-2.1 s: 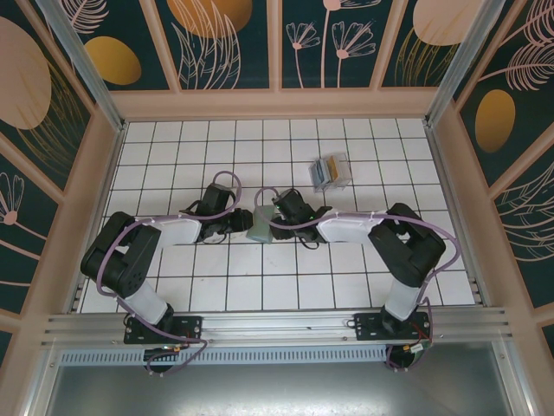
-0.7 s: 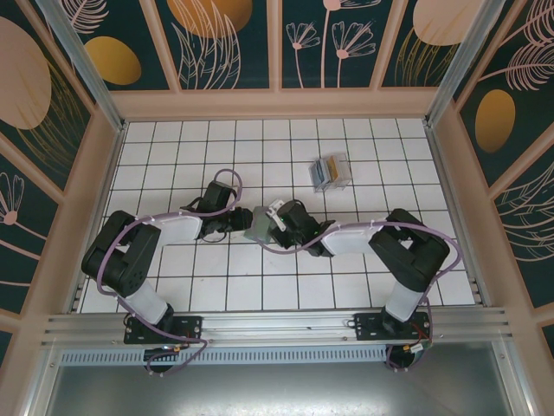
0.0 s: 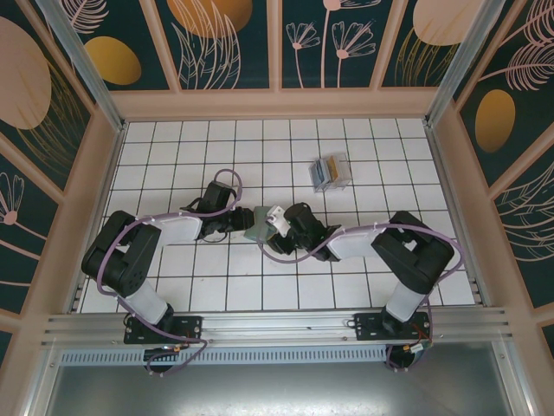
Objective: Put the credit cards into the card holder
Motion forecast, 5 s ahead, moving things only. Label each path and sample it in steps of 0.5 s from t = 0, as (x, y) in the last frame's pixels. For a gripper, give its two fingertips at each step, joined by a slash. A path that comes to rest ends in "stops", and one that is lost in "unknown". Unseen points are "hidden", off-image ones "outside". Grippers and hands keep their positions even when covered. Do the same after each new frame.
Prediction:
green card holder wallet: (261, 224) (261, 224) (267, 223) (271, 222) (273, 223) stops
robot's left gripper: (244, 221)/(252, 219) (245, 221)/(253, 220) (245, 221)/(253, 220) (248, 219)/(256, 218) (255, 213)/(264, 213) (256, 215)/(265, 214) (256, 215)/(265, 214) (257, 215)/(265, 214) (257, 215)/(265, 214) (259, 217)/(266, 216) (261, 219)/(267, 218)
robot's right gripper: (270, 238)/(278, 228) (273, 228)/(278, 222) (286, 221)/(290, 218) (287, 215)/(296, 211) (280, 212)/(289, 213) (278, 218)/(289, 221) (285, 222)/(293, 223) (285, 220)/(293, 221) (284, 217)/(290, 218) (287, 216)/(287, 216) (283, 218)/(283, 218)

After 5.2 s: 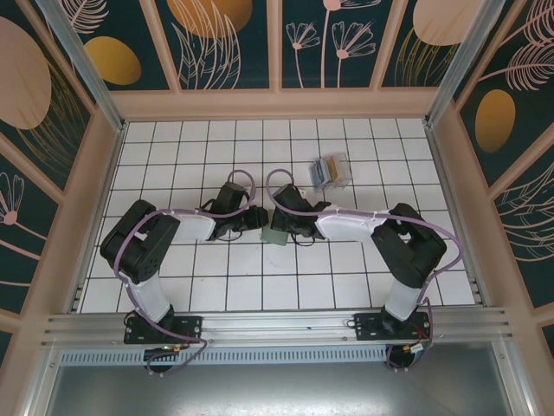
green card holder wallet: (276, 227) (276, 227) (276, 227) (276, 228) (266, 232) (260, 234) (260, 235) (262, 236) stops
robot's left gripper: (262, 220)/(268, 218) (262, 220)/(268, 219) (262, 220)/(268, 219) (263, 220)/(268, 219) (248, 214)/(252, 212) (226, 204)/(231, 200) (224, 207)/(229, 204) (223, 212)/(228, 208) (215, 209)/(227, 202) (163, 177)/(190, 167) (146, 208)/(178, 200)
robot's right gripper: (281, 220)/(281, 220) (280, 221)/(281, 221) (278, 221)/(278, 221) (278, 223)/(278, 223) (270, 225)/(270, 225) (260, 233)/(260, 233) (258, 234)/(258, 234) (261, 224)/(261, 224) (268, 234)/(276, 229) (326, 183)/(359, 174) (375, 200)/(408, 204)

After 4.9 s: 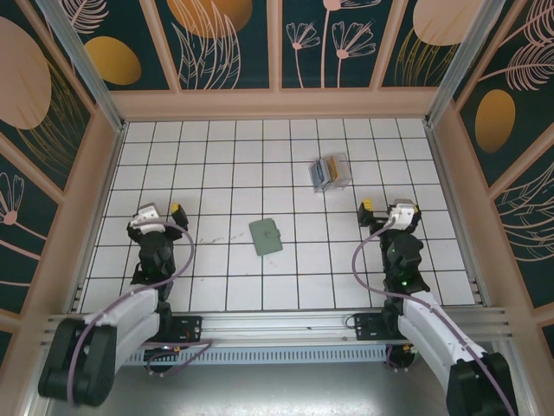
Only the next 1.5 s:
robot's left gripper: (141, 215)/(172, 205) (151, 194)/(182, 191) (148, 190)/(179, 186) (148, 190)/(179, 186)
robot's right gripper: (369, 198)/(403, 200) (377, 198)/(409, 202) (376, 191)/(406, 196) (380, 186)/(409, 192)

